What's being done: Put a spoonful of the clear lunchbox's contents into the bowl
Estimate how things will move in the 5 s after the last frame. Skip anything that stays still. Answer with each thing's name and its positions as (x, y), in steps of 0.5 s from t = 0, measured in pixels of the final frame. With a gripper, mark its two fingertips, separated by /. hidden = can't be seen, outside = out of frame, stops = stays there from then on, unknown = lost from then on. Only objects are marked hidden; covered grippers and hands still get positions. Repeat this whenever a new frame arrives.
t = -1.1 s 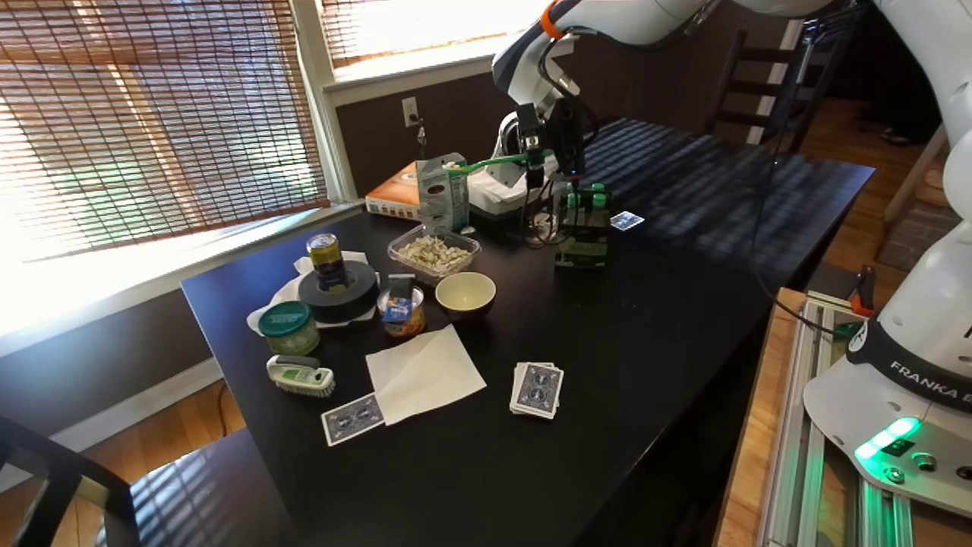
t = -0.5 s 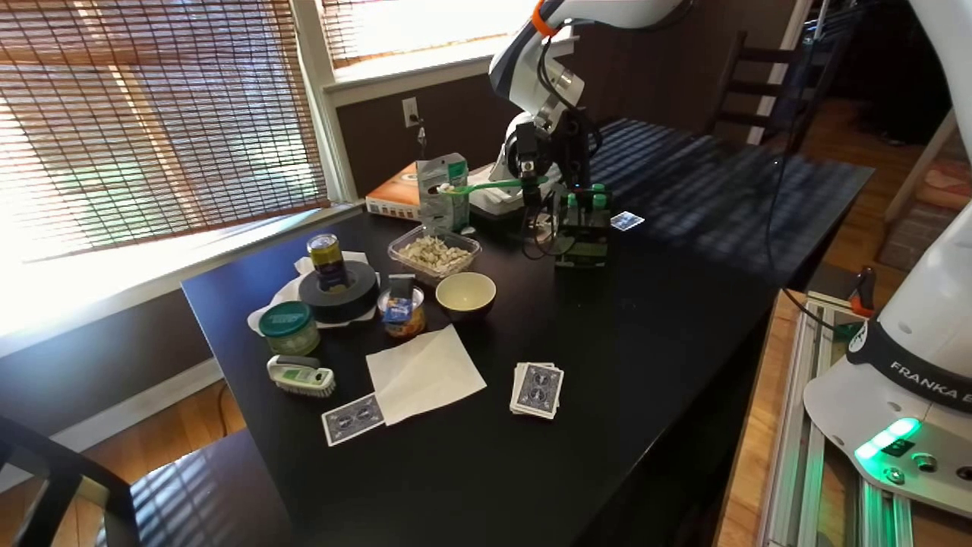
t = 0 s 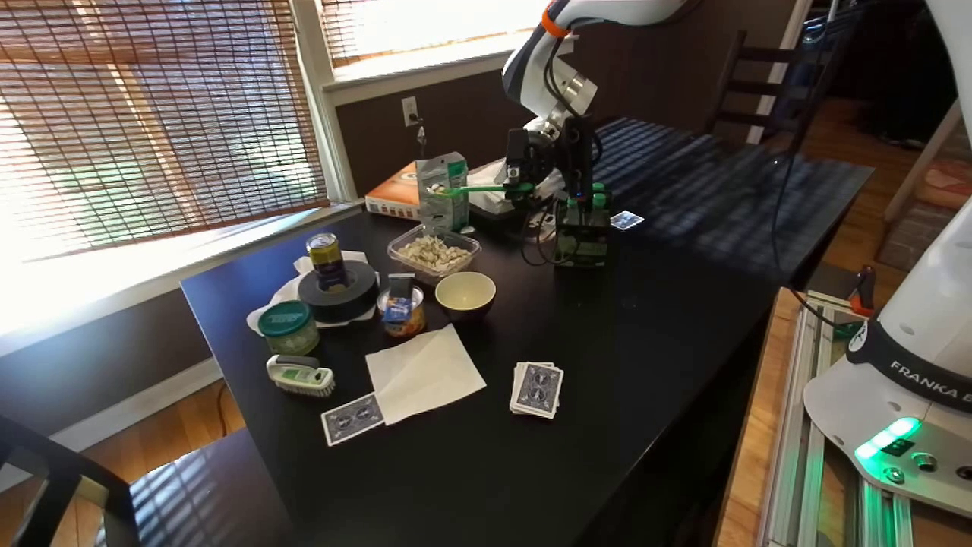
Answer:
green plastic spoon: (472, 188) (462, 211) (468, 216) (477, 221) (482, 227) (485, 236) (485, 249) (484, 260) (484, 265) (482, 270) (479, 275)
spoonful of pale food pieces: (439, 190) (430, 208) (438, 213) (449, 218) (456, 225) (461, 237) (462, 253) (463, 266) (465, 273) (464, 280) (462, 287)
gripper: (516, 199)/(515, 192) (497, 223)/(495, 217) (495, 230)/(493, 225) (508, 233)/(507, 227) (513, 237)/(511, 232) (512, 245)/(509, 240) (510, 257)/(507, 252) (509, 265)/(505, 261) (507, 266)/(503, 262) (500, 269)/(496, 264) (495, 270)/(490, 267)

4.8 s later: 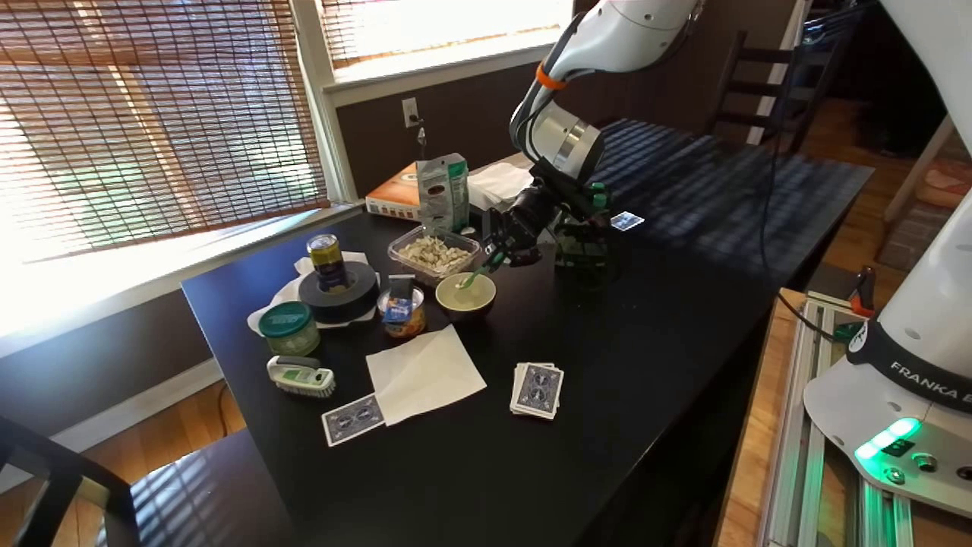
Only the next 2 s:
green plastic spoon: (480, 273) (479, 278) (483, 283) (480, 295) (477, 301)
gripper: (496, 271)/(491, 268) (497, 272)/(492, 268) (498, 278)/(493, 275) (509, 283)/(485, 265) (535, 278)/(492, 250)

